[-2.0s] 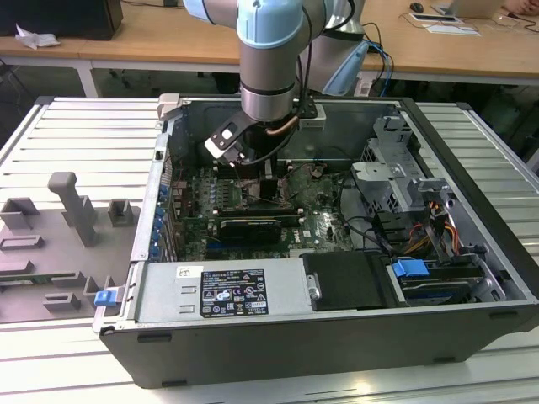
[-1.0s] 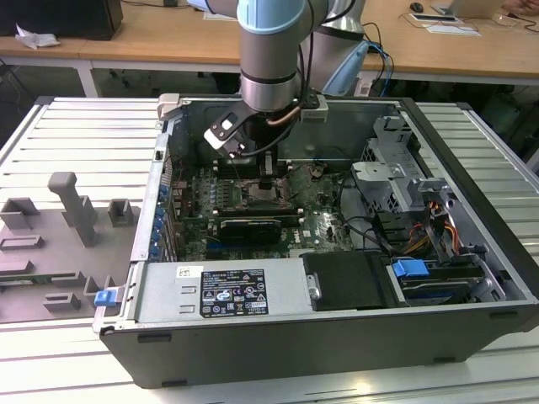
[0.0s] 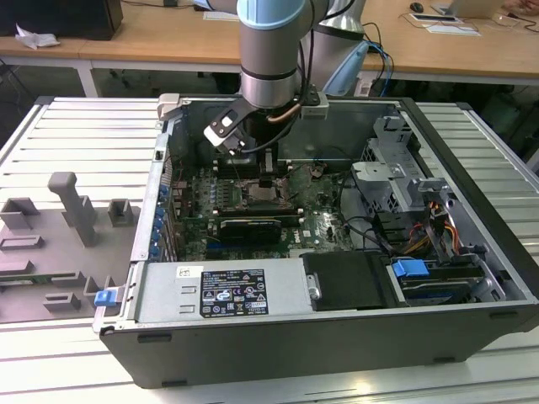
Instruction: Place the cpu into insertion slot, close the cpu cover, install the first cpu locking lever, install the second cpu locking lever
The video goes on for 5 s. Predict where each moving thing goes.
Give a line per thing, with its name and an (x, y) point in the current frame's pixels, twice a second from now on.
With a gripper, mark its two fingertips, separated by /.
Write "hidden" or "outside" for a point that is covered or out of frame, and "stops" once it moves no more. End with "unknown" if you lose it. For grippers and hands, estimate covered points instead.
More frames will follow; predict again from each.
gripper: (266, 187)/(266, 187) (266, 187)/(266, 186) (266, 186)/(266, 186) (270, 184)/(270, 184) (272, 183)/(272, 183) (272, 181)/(272, 181) (272, 180)/(272, 180) (272, 179)/(272, 179) (275, 179)/(275, 179) (275, 177)/(275, 177) (276, 172)/(276, 172)

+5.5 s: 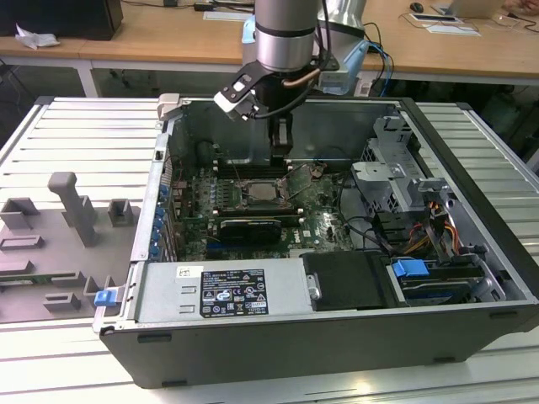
gripper: (277, 164)/(277, 164) (277, 162)/(277, 161) (281, 162)/(281, 161) (285, 161)/(285, 161) (287, 161)/(287, 161) (290, 161)/(290, 161) (292, 161)/(292, 160) (293, 160)/(293, 160) (295, 160)/(295, 159) (299, 159)/(299, 159) (302, 159)/(302, 159)

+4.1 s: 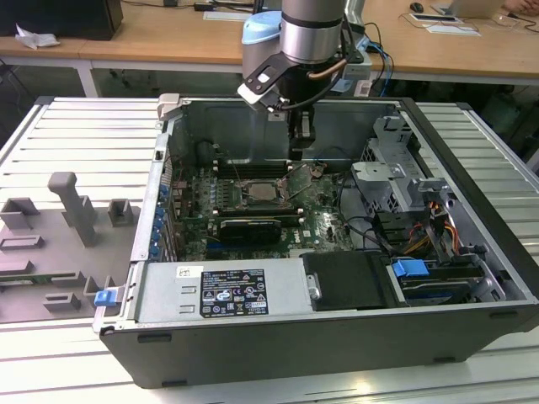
gripper: (295, 160)/(295, 159) (300, 159)/(300, 159) (303, 159)/(302, 159) (305, 159)/(305, 159) (308, 159)/(308, 159) (309, 159)/(309, 158) (311, 158)/(311, 158) (314, 158)/(314, 158) (316, 158)/(316, 158) (319, 158)/(319, 158) (321, 158)/(321, 158)

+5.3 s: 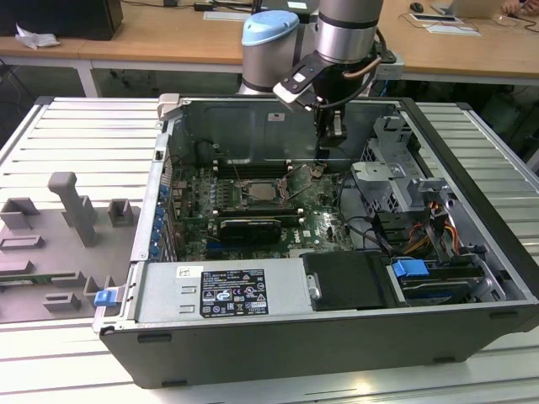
metal CPU socket cover: (296, 182) (296, 182) (296, 182) (296, 182) (295, 181) (289, 179) (287, 179) (285, 178) (282, 179) (275, 184) (267, 190)
gripper: (322, 158)/(322, 157) (325, 158)/(325, 158) (325, 164)/(325, 164) (324, 173)/(324, 172) (317, 176)/(317, 176) (305, 176)/(305, 176) (301, 176)/(301, 176) (299, 177)/(299, 176) (294, 177)/(294, 177) (287, 178)/(287, 177) (278, 180)/(278, 180)

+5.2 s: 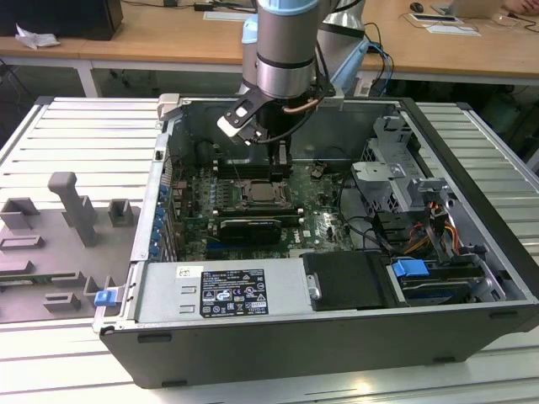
gripper: (274, 182)/(274, 182) (267, 187)/(267, 186) (265, 188)/(265, 188) (262, 189)/(262, 189) (258, 191)/(258, 190) (254, 191)/(254, 191) (253, 193)/(253, 193) (252, 195)/(252, 195) (252, 192)/(252, 192) (257, 192)/(257, 192) (260, 192)/(260, 192)

